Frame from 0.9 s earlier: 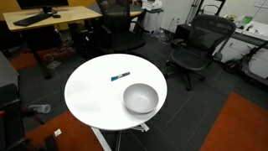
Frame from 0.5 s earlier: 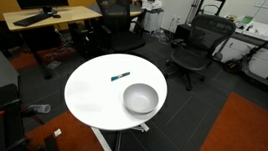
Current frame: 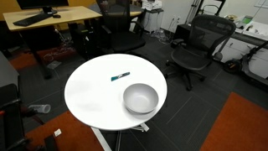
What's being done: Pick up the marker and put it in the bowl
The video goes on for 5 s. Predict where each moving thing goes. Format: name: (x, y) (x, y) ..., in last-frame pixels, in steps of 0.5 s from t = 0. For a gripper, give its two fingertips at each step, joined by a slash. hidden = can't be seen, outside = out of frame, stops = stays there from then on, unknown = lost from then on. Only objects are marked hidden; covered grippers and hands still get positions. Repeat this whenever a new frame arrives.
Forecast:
gripper: outside outside (93, 20)/(85, 11) (106, 38)/(99, 28) (116, 50)/(109, 40) (119, 61)/(113, 51) (121, 70)/(116, 60) (124, 75)/(119, 65) (126, 78)/(121, 69) (125, 78)/(122, 73) (125, 76)/(124, 74)

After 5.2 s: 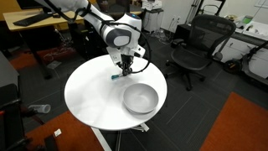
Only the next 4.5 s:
teal marker: (121, 75) (128, 62) (135, 59) (141, 64) (143, 76) (140, 88) (140, 96) (141, 102) stops
gripper: (125, 76)/(124, 74) (132, 63)/(131, 61) (140, 56)/(140, 54) (145, 67)/(146, 64) (147, 79)/(148, 76) (144, 92)/(145, 89) (142, 99)/(144, 96) (144, 98)/(150, 87) (146, 81)/(154, 67) (139, 62)/(148, 48)

